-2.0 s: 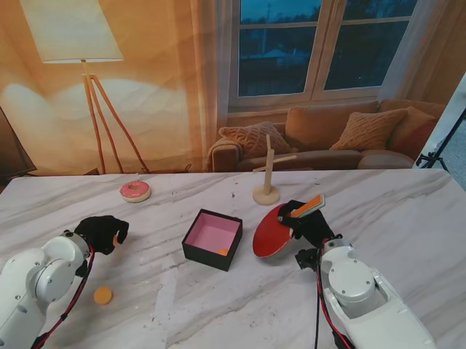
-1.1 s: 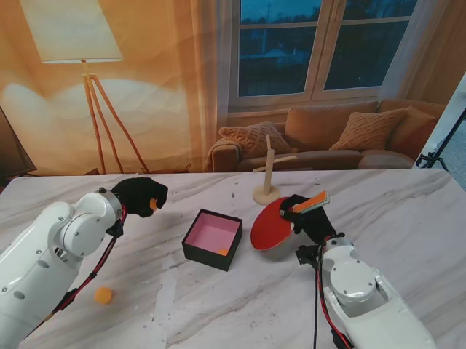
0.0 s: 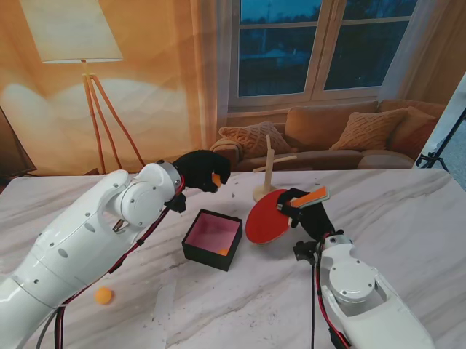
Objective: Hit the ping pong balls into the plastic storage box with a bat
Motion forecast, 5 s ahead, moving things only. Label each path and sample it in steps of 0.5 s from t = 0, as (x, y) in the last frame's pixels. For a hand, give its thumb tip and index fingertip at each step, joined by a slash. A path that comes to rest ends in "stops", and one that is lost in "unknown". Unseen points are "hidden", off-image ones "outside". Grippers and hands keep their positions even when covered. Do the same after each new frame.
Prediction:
orange ping pong ball: (215, 180) (228, 179) (243, 178) (238, 195) (228, 218) (219, 236) (211, 232) stops
left black-gloved robot hand: (216, 189)/(224, 182) (229, 188)/(238, 182) (244, 188)/(253, 181) (237, 192)/(245, 183) (223, 199)/(231, 187) (205, 210)/(213, 195) (168, 243)/(176, 218) (142, 269)/(149, 239) (126, 293)/(132, 261) (115, 305)/(120, 276) (112, 306)/(119, 279)

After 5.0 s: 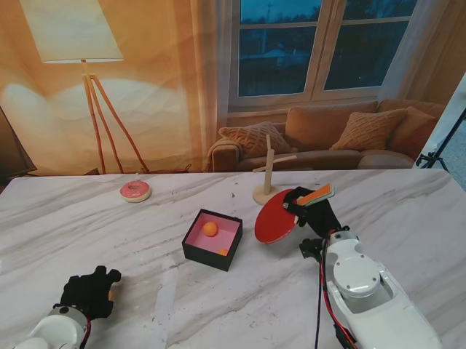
orange ping pong ball: (106, 295) (106, 294) hidden hidden (109, 257) (139, 220) (171, 203) (199, 192) (222, 181) (235, 176) (243, 178)
red ping pong bat: (285, 212) (285, 212) (285, 212) (285, 212) (285, 212) (285, 212) (283, 212) (282, 214) (282, 218) (284, 222) (283, 223)
left black-gloved robot hand: (112, 306)/(119, 278) (111, 305)/(118, 284) (108, 305)/(114, 290) (104, 300)/(110, 284) (109, 273)/(117, 260) (142, 231)/(150, 223) (174, 213)/(182, 206) (202, 203)/(210, 195) (224, 192)/(232, 185) (237, 187)/(246, 180) (245, 189)/(254, 182)
right black-gloved robot hand: (285, 206)/(287, 198) (285, 206)/(287, 198) (285, 206)/(287, 198) (286, 206)/(287, 198) (286, 205)/(288, 198) (286, 204)/(288, 198) (285, 205)/(286, 198) (283, 208)/(284, 201) (283, 212)/(285, 205) (285, 215)/(287, 208) (285, 216)/(286, 209)

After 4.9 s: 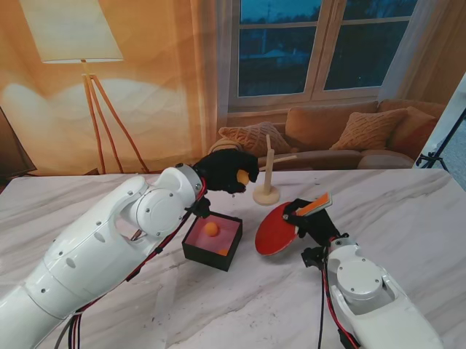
orange ping pong ball: (242, 177) (249, 190) (204, 246) (207, 240) stops
red ping pong bat: (284, 224) (277, 216) (274, 210) (283, 218) (292, 225) (299, 223) (301, 221) (304, 222) (307, 223) (310, 230) (311, 235)
left black-gloved robot hand: (244, 188)/(253, 181) (253, 195)/(261, 187) (244, 199)/(250, 186) (219, 203)/(221, 189) (196, 209)/(197, 194) (185, 216)/(184, 201) (183, 222)/(181, 209) (181, 225)/(178, 211) (177, 227)/(175, 214) (175, 229)/(172, 217) (175, 229)/(172, 217)
right black-gloved robot hand: (285, 217)/(287, 210) (280, 208)/(281, 201) (275, 203)/(277, 196) (285, 212)/(286, 204) (292, 217)/(293, 211) (301, 218)/(296, 210) (309, 218)/(306, 201) (321, 212)/(322, 193) (335, 211)/(335, 202) (340, 215)/(342, 210) (341, 222)/(345, 218)

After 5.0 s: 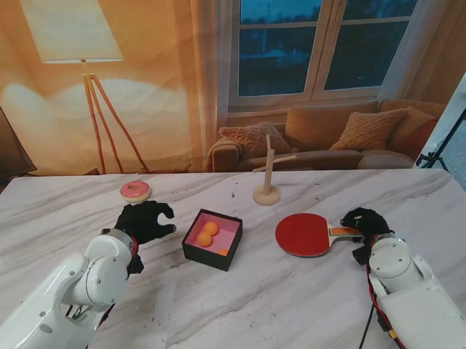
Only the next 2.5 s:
left black-gloved robot hand: (175, 229)/(172, 217) (175, 229)/(173, 217) (179, 226)/(176, 208) (190, 220)/(187, 196) (199, 218)/(195, 192) (197, 228)/(198, 199)
right black-gloved robot hand: (341, 222)/(345, 218) (341, 221)/(345, 215) (339, 220)/(344, 207) (320, 210)/(322, 188) (294, 221)/(291, 193) (286, 222)/(283, 193)

